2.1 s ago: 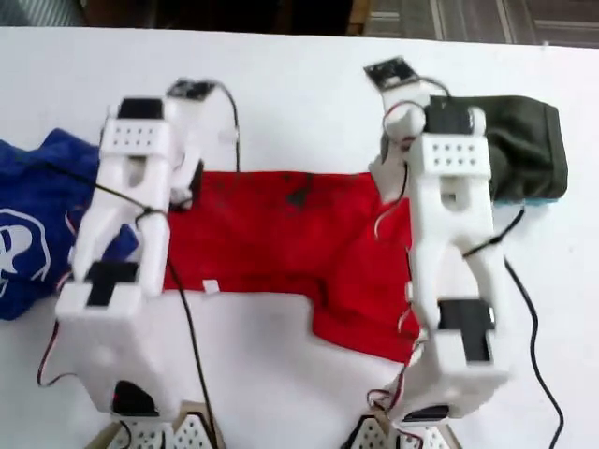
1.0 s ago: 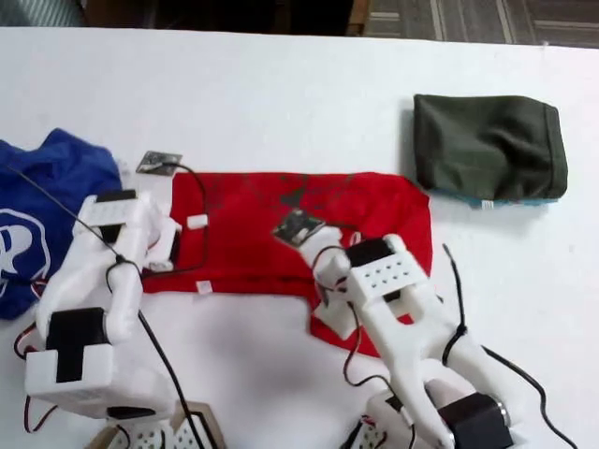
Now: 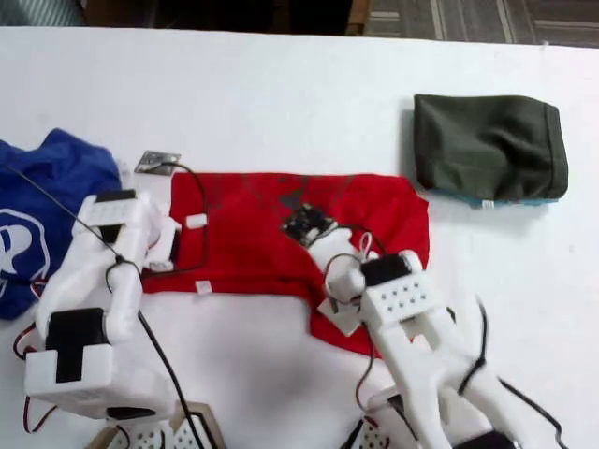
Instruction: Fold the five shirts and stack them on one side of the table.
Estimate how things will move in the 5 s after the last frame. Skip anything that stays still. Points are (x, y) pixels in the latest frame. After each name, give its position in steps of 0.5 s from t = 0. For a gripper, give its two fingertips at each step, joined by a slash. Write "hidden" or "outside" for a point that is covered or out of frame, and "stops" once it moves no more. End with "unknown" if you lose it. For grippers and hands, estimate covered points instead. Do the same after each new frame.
red shirt: (296, 249) (294, 253) (289, 254) (289, 254) (289, 254) (289, 254) (289, 254) (289, 254) (289, 255) (288, 259) (284, 251)
left gripper: (154, 262)/(162, 264) (154, 263)/(162, 265) (141, 273)/(149, 275) (135, 254)/(143, 256) (142, 264)/(150, 266) stops
right gripper: (346, 314)/(354, 311) (348, 340)/(356, 337) (348, 335)/(356, 331) (369, 280)/(376, 276) (377, 250)/(384, 247) (390, 218)/(398, 216) (370, 245)/(379, 242) (331, 323)/(343, 323) (330, 330)/(343, 349) (335, 331)/(340, 335) (343, 295)/(349, 298)

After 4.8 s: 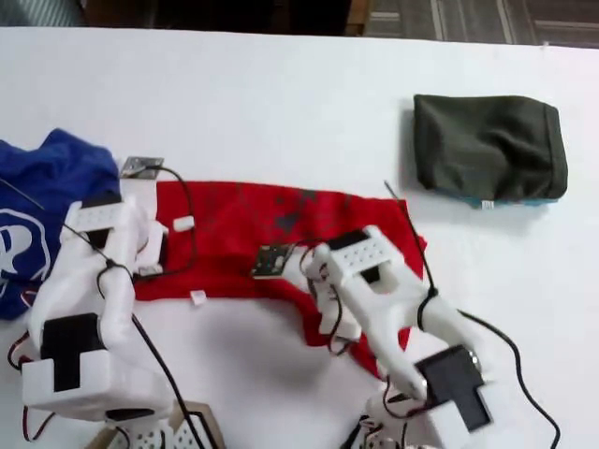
red shirt: (287, 260) (278, 239) stops
right gripper: (337, 326)/(343, 328) (353, 250)/(358, 252) (353, 204)/(359, 205) (372, 195)/(379, 194) (385, 244)/(392, 243) (369, 247)/(376, 245) (345, 239)/(353, 235) (297, 253)/(304, 249) (291, 270)/(298, 266) (290, 270)/(297, 267) (289, 266)/(296, 262)

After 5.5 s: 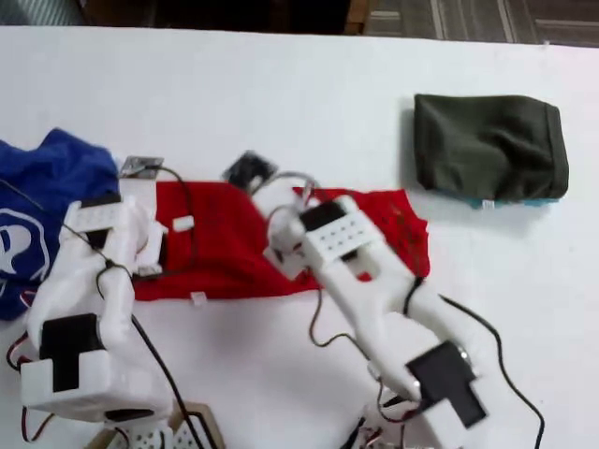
blue shirt with white print: (52, 221) (52, 221) (52, 221) (52, 221) (52, 221) (46, 215) (37, 210) stops
left gripper: (142, 267)/(150, 268) (142, 267)/(150, 268) (142, 267)/(150, 268) (142, 267)/(150, 268) (115, 247)/(123, 248) (63, 235)/(72, 234) (22, 231)/(31, 229) (41, 222)/(69, 222) (101, 221)/(145, 224) (126, 226)/(167, 230) (146, 229)/(172, 233)
right gripper: (287, 261)/(295, 257) (309, 252)/(317, 248) (344, 235)/(351, 232) (381, 226)/(388, 224) (415, 239)/(423, 240) (444, 276)/(452, 279) (447, 313)/(455, 316) (442, 322)/(449, 325) stops

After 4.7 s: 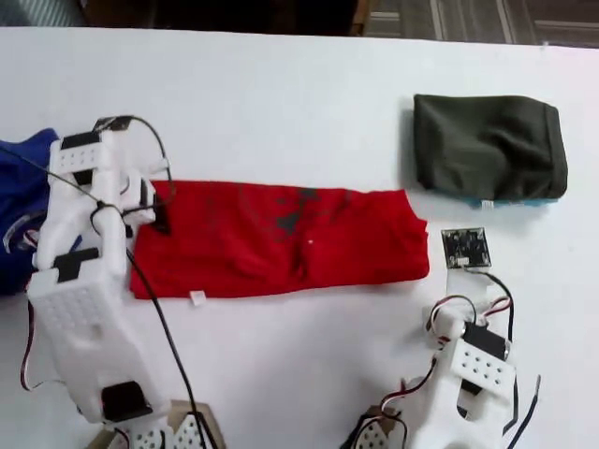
red shirt: (277, 239) (281, 240) (253, 240) (230, 240) (255, 235) (286, 233) (296, 232) stops
left gripper: (129, 228)/(169, 234) (157, 230)/(174, 232) (129, 231)/(136, 232) (107, 229)/(114, 229) (195, 195)/(203, 198) (283, 208)/(290, 211) (318, 211)/(326, 215) (308, 211)/(316, 215) (299, 211)/(306, 214) (258, 224)/(265, 227) (196, 245)/(204, 247)
right gripper: (442, 322)/(449, 325) (442, 322)/(449, 325) (442, 322)/(449, 325) (442, 322)/(449, 325) (442, 322)/(449, 325) (442, 322)/(449, 325) (442, 322)/(449, 325) (442, 322)/(449, 325) (442, 322)/(449, 325) (418, 314)/(425, 316) (378, 302)/(385, 302)

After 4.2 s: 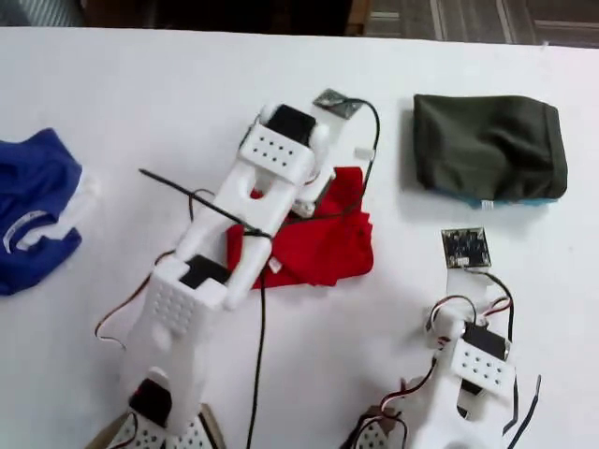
left gripper: (295, 210)/(302, 214) (233, 232)/(241, 235) (171, 254)/(179, 255) (109, 276)/(118, 276) stops
right gripper: (442, 322)/(449, 325) (402, 310)/(409, 310) (362, 297)/(369, 296) (322, 285)/(329, 282) (275, 274)/(288, 284) (296, 268)/(302, 270) (310, 259)/(318, 265) (323, 250)/(332, 261) (321, 258)/(335, 284) (318, 270)/(328, 282) (320, 278)/(327, 280)

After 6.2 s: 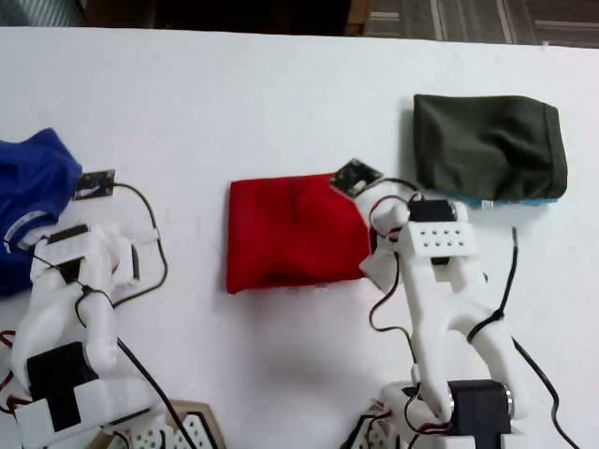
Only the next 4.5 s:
left gripper: (111, 277)/(120, 277) (111, 277)/(120, 277) (124, 273)/(132, 274) (139, 268)/(147, 270) (171, 277)/(179, 280) (214, 296)/(222, 300) (212, 297)/(220, 302) (196, 272)/(203, 276) (177, 268)/(185, 272) (159, 265)/(167, 267)
right gripper: (376, 268)/(384, 272) (312, 250)/(321, 250) (319, 225)/(328, 226) (342, 199)/(353, 200) (349, 187)/(359, 188) (344, 185)/(353, 185) (353, 175)/(361, 175) (328, 185)/(343, 198) (327, 194)/(340, 206) (326, 203)/(338, 214)

